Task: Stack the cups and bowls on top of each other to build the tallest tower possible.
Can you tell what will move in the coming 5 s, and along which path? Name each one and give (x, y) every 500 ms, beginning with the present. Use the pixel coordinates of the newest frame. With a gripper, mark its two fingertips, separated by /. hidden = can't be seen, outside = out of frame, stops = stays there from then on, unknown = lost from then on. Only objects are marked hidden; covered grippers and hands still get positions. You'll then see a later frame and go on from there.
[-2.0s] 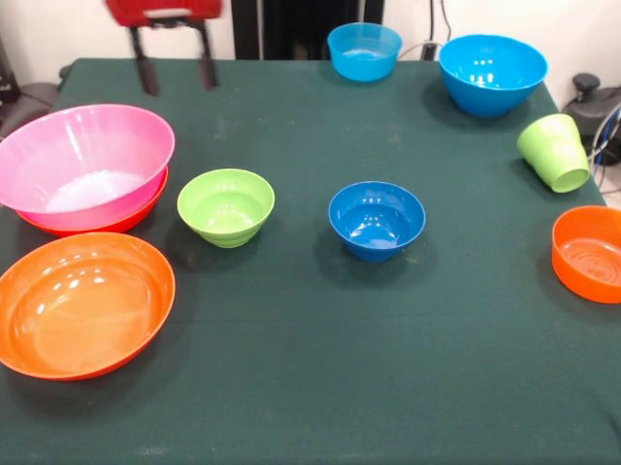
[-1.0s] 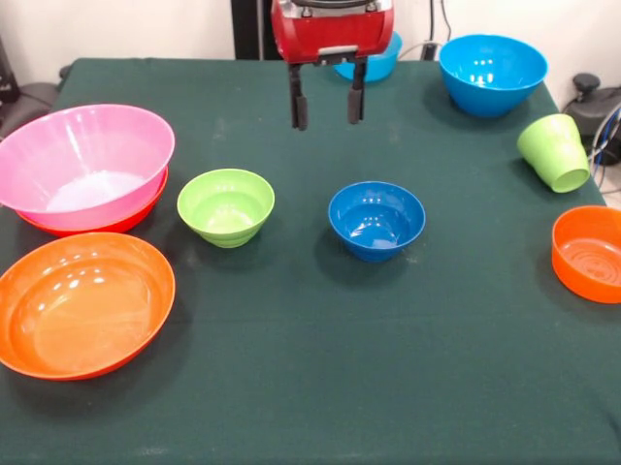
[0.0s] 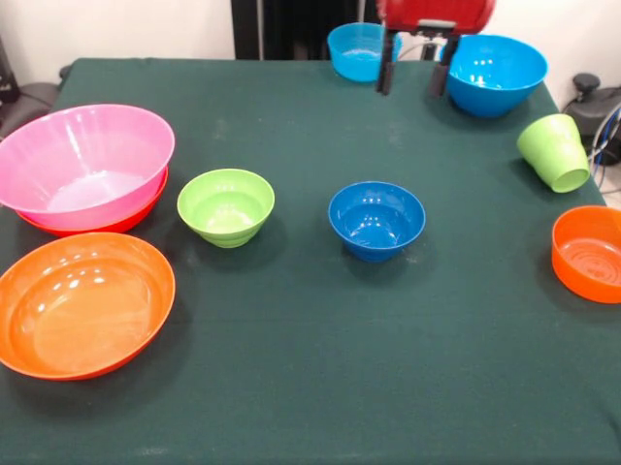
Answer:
red robot gripper: (383, 93)/(436, 94) (387, 85)/(440, 91) (396, 86)/(449, 94) (441, 91)/(495, 103) (508, 94)/(564, 108) (523, 57)/(582, 73) (517, 4)/(580, 20) outside outside outside outside

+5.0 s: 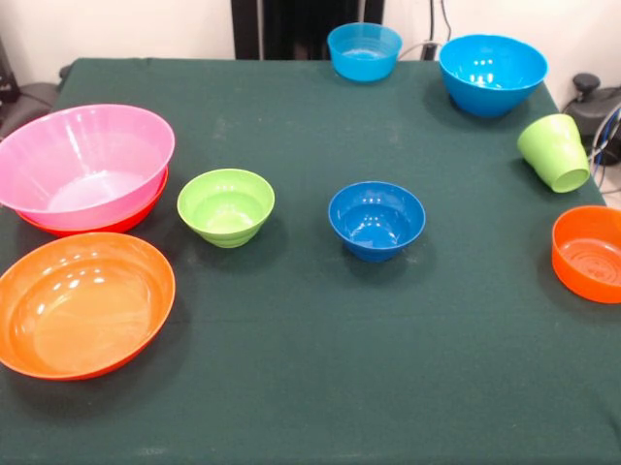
red robot gripper: outside outside outside outside (309, 1)/(351, 10) (304, 12)/(345, 22) (298, 30)/(339, 42) (299, 46)/(339, 56) (343, 45)/(384, 51) (406, 36)/(445, 44) (402, 31)/(441, 41)

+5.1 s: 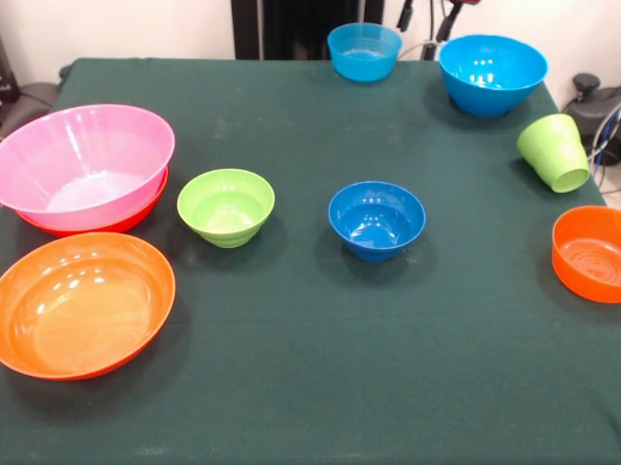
red robot gripper: (401, 30)/(441, 41) (396, 34)/(435, 45) (436, 0)/(477, 7) outside outside (410, 12)/(452, 24) (334, 46)/(372, 61) (313, 54)/(349, 69) (316, 45)/(350, 61) (325, 54)/(359, 69) (328, 56)/(363, 70)

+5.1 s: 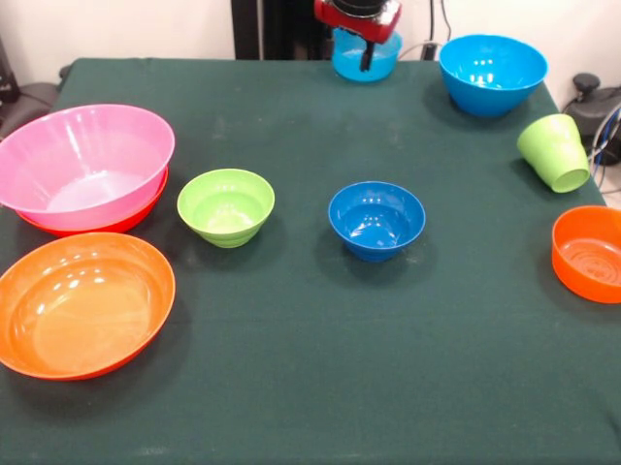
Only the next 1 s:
red robot gripper: (329, 56)/(364, 70) (261, 41)/(298, 55) (223, 31)/(261, 44)

